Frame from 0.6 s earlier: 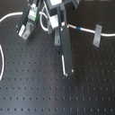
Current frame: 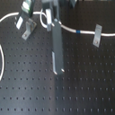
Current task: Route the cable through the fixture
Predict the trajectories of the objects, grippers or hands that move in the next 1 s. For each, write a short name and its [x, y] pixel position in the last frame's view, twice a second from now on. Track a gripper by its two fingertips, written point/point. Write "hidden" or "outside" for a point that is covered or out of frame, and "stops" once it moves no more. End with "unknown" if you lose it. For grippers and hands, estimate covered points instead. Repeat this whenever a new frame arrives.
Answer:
white cable: [49, 26] [49, 23] [49, 24]
robot gripper: [49, 31]/[49, 26] [48, 27]/[48, 22] [49, 27]/[49, 22]

